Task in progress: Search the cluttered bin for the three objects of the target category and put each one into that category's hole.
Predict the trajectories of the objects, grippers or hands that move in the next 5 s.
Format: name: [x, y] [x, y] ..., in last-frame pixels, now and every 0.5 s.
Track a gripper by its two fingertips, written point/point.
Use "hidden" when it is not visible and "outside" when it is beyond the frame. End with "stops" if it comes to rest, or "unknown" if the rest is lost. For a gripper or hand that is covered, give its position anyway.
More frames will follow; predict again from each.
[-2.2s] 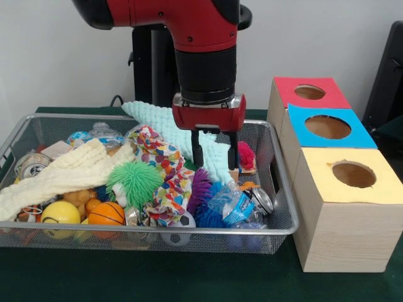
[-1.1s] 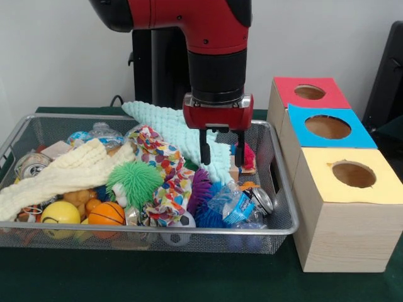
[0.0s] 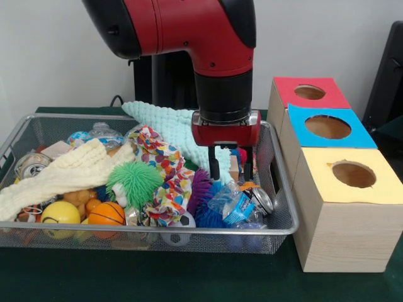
crushed plastic bottle with blue label: [236, 206] [236, 206] [235, 210] [233, 216] stops
gripper: [242, 179]/[217, 179] [248, 181]/[223, 181] [253, 185]/[228, 186] [253, 190]/[228, 190] [252, 192]/[227, 193] [252, 193]/[227, 193] [254, 193]/[230, 194] [251, 192]/[227, 191] [240, 192]/[217, 190] [238, 193]/[215, 189] [242, 191]/[219, 184]

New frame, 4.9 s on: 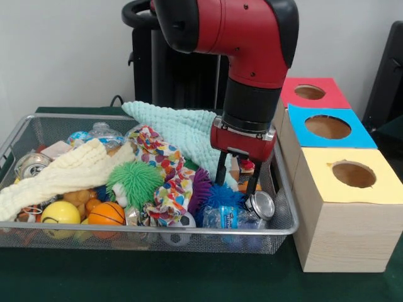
gripper: [241, 191]/[219, 184] [265, 181]/[244, 173] [260, 164]/[242, 155] [239, 139]/[225, 129] [212, 114]/[200, 103] [206, 118]/[195, 107] [203, 134]/[190, 122] [204, 151]/[190, 139] [204, 160]/[189, 147] [199, 172]/[183, 159] [195, 186]/[179, 172]

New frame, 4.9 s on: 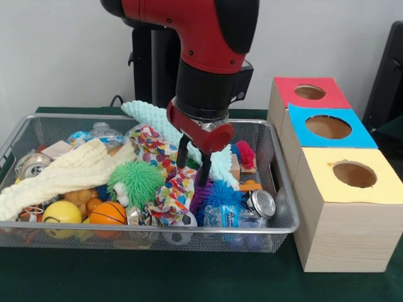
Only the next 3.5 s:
crushed plastic bottle with blue label: [233, 218] [233, 218] [233, 218] [233, 218] [233, 218] [232, 219] [232, 219] [224, 218]
gripper: [194, 182]/[178, 168] [202, 199]/[185, 185] [230, 212]/[212, 197] [261, 221]/[242, 207] [269, 229]/[250, 216] [265, 238]/[247, 225] [265, 238]/[247, 225] [250, 233]/[244, 228]

